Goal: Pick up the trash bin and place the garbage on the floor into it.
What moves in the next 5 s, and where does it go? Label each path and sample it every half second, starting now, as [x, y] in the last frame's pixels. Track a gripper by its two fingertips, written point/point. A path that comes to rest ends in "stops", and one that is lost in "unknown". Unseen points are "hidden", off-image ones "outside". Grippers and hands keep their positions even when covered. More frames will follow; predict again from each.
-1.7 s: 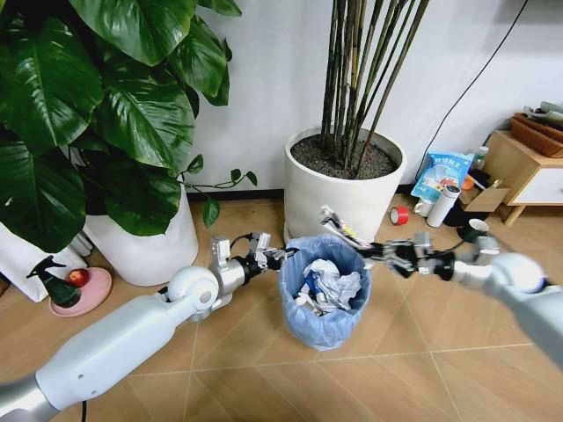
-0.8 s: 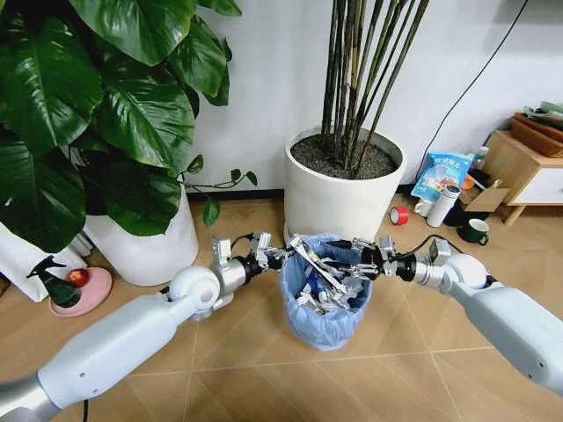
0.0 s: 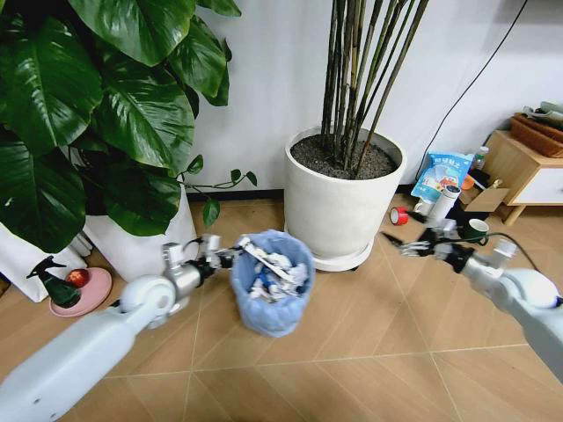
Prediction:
trash bin with blue liner: [273, 282] [217, 286] [170, 311] [156, 317] [145, 322] [145, 322] [145, 319] [146, 317] [148, 314] [150, 311] [153, 310]
long white printed wrapper: [267, 260] [211, 264] [161, 288] [148, 296] [140, 300] [139, 300] [140, 297] [140, 295] [142, 292] [145, 289] [147, 288]
robot's left gripper: [242, 246]/[242, 246] [178, 259]/[178, 259] [138, 285]/[138, 285] [119, 290]/[119, 290] [110, 294]/[110, 294] [110, 295]/[110, 294] [110, 292]/[110, 292] [111, 289]/[111, 289] [112, 286]/[113, 286] [116, 283]/[116, 283] [118, 282]/[118, 282]
robot's right gripper: [409, 213]/[390, 232] [521, 249]/[484, 255] [548, 298]/[505, 297] [538, 310]/[495, 309] [532, 303]/[490, 304] [527, 304]/[486, 306] [526, 304]/[486, 307] [526, 303]/[486, 306] [524, 302]/[485, 305] stops

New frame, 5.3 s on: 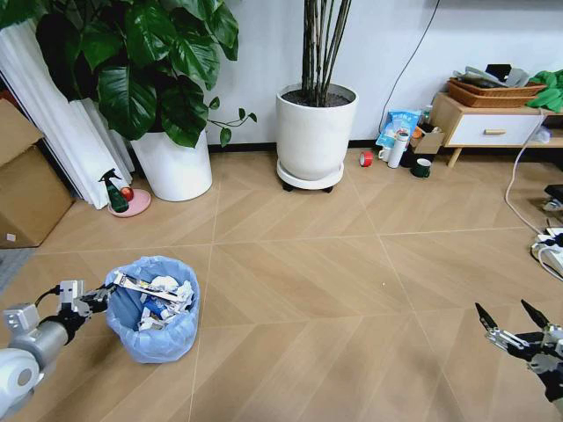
trash bin with blue liner: [153, 309] [153, 309] [154, 308] [154, 307] [154, 306] [155, 308] [165, 310] [172, 312] stops
long white printed wrapper: [147, 288] [147, 288] [147, 287] [148, 286] [147, 285] [148, 287] [157, 289] [161, 289] [162, 285] stops
robot's left gripper: [118, 282]/[118, 282] [118, 282]/[118, 282] [118, 280]/[118, 280] [118, 280]/[118, 280] [118, 279]/[119, 279] [120, 280]/[120, 280] [126, 281]/[126, 281] [136, 290]/[136, 290] [130, 287]/[138, 284] [106, 268]/[133, 261] [136, 229]/[167, 227]
robot's right gripper: [520, 302]/[481, 307] [515, 304]/[477, 308] [515, 303]/[477, 307] [515, 302]/[477, 306] [515, 301]/[477, 306] [513, 302]/[475, 307] [513, 302]/[476, 308] [518, 305]/[480, 310] [518, 305]/[480, 311] [519, 292]/[479, 298] [482, 218]/[446, 228]

